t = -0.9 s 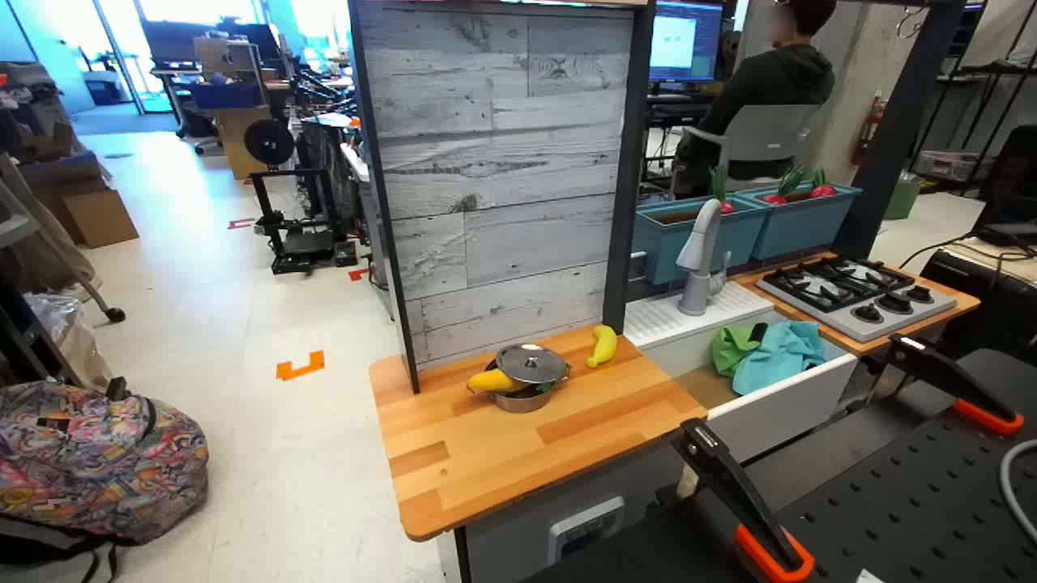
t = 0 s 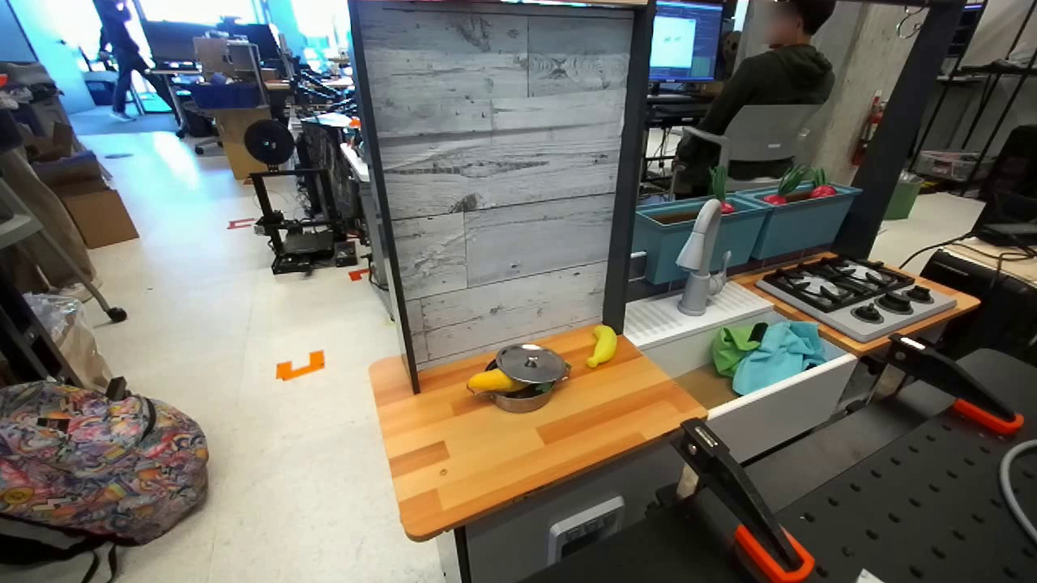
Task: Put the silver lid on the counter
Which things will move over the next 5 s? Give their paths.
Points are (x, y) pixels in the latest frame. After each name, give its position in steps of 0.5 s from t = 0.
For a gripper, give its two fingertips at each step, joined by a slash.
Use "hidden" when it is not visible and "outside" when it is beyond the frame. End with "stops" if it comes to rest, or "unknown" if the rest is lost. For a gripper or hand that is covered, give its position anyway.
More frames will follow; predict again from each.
gripper: outside outside (791, 120)/(719, 113) (759, 140)/(687, 134) (706, 190)/(637, 191) (641, 276)/(579, 280) (592, 325)/(536, 328) (571, 346)/(518, 350) (551, 359)/(513, 364) (528, 362)/(526, 362) (518, 357)/(517, 357)

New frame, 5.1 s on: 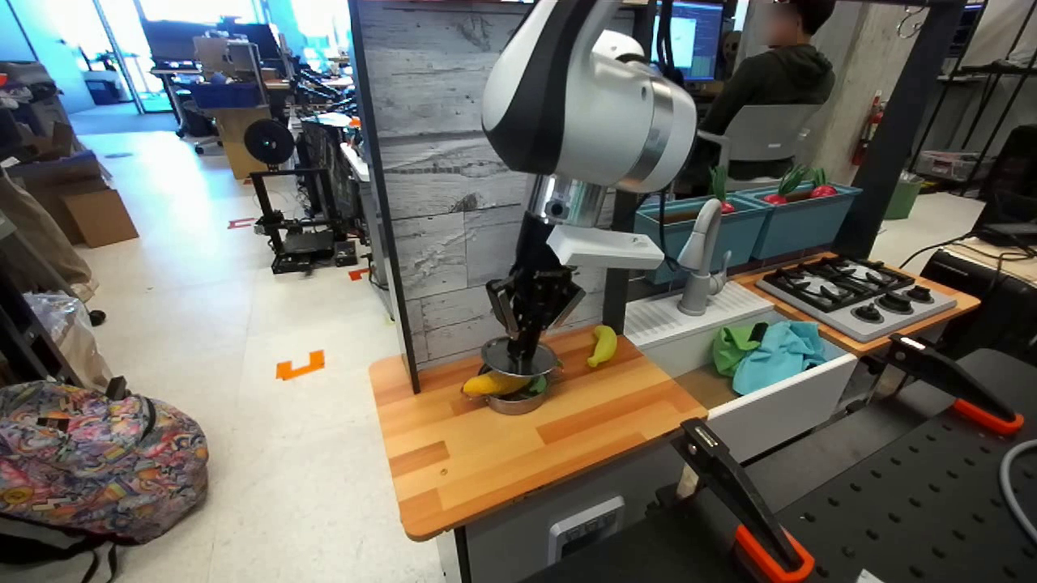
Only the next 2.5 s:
silver lid: (518, 356) (582, 341) (653, 351) (653, 388) (642, 393) (635, 392)
gripper: (523, 353)/(522, 353) (585, 337)/(584, 337) (655, 350)/(654, 350) (660, 391)/(659, 391) (642, 390)/(641, 390) (646, 383)/(619, 383)

